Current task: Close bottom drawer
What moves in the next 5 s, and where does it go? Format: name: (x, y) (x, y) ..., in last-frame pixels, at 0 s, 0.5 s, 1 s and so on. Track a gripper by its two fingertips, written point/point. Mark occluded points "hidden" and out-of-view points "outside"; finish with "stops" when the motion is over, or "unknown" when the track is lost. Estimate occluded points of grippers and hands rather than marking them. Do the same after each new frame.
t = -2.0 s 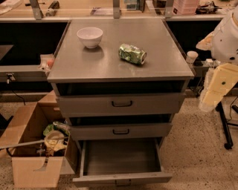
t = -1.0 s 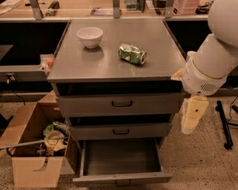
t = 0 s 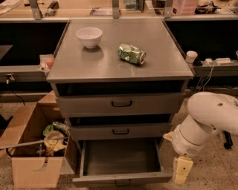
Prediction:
robot gripper with yellow fingers: (163, 136)/(178, 184) (158, 146)/(173, 186) (153, 157)/(167, 188) (147, 165)/(161, 189) (139, 169)/(153, 189) (131, 172)/(145, 189) (120, 178)/(134, 189) (117, 184)/(126, 189) (114, 189)/(118, 189) (114, 189)/(115, 189) (113, 189)/(115, 189)

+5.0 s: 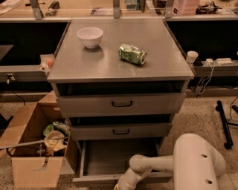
gray drawer with black handle: (122, 162) (122, 162) (122, 162) (122, 162) (122, 162) (122, 161) (122, 160) (122, 159) (122, 159) (122, 158) (122, 157)
robot gripper with yellow fingers: (113, 189)/(115, 189) (109, 189)/(110, 189) (105, 189)/(107, 189) (104, 189)/(105, 189) (104, 189)/(105, 189) (103, 184)/(109, 189) (103, 178)/(113, 189) (103, 179)/(110, 189) (103, 182)/(107, 187) (104, 183)/(105, 186) (104, 181)/(105, 183)

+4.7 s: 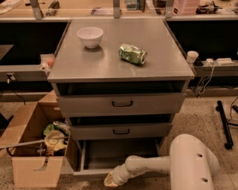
gray drawer with black handle: (122, 157) (122, 156) (122, 155) (122, 153) (122, 153) (122, 153) (121, 150) (121, 147) stops
robot gripper with yellow fingers: (104, 183)/(105, 185) (104, 180)/(106, 182) (105, 177)/(106, 179) (105, 175)/(106, 177) (105, 175)/(106, 177) (105, 172)/(105, 181) (107, 165)/(107, 188) (107, 162)/(108, 189) (103, 168)/(103, 181) (99, 171)/(99, 173) (97, 168)/(98, 170)

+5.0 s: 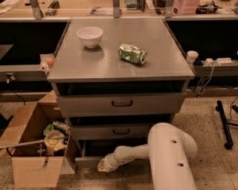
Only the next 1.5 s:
robot gripper with yellow fingers: (97, 168)/(98, 170) (97, 168)/(98, 171) (97, 165)/(99, 175) (97, 162)/(99, 180)

